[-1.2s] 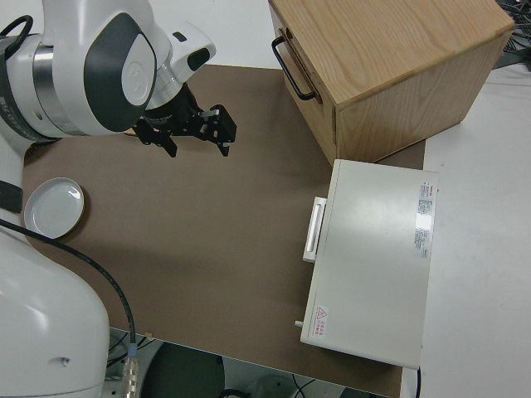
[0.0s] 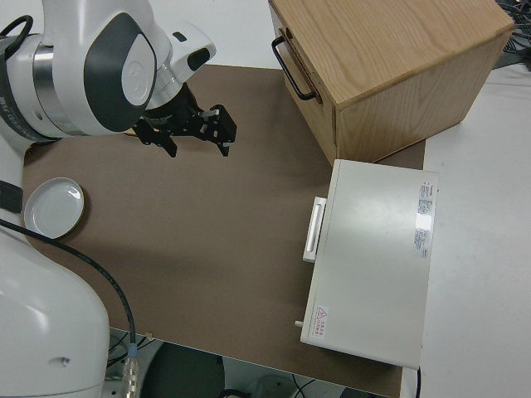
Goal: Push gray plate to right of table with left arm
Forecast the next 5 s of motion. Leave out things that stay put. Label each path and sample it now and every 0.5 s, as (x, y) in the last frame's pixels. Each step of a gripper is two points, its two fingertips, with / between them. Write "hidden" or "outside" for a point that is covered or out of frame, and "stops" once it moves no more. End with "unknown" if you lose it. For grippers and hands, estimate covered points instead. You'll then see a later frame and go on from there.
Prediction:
gray plate: (54, 208) (54, 208) (54, 208) (54, 208) (54, 208) (54, 208) (54, 208) (54, 208) (55, 208) (63, 209) (96, 215)
left gripper: outside outside outside outside outside outside outside outside (35, 217)/(18, 222) (42, 215)/(35, 218) (73, 221)/(70, 223)

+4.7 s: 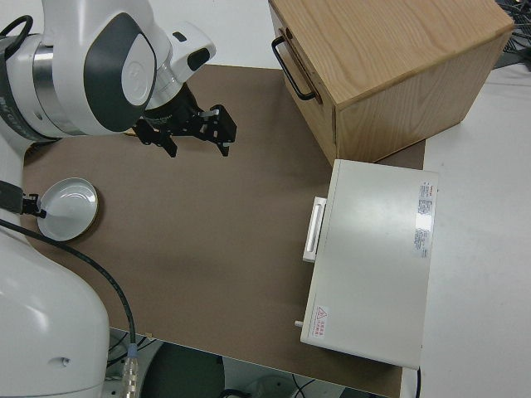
gray plate: (67, 209) (110, 218) (143, 224) (159, 228) (171, 231) stops
left gripper: (46, 214)/(42, 216) (87, 224)/(84, 226) (118, 232)/(115, 234) (133, 236)/(130, 238) (145, 237)/(137, 240) (146, 229)/(122, 235) (87, 193)/(60, 197) outside outside outside outside

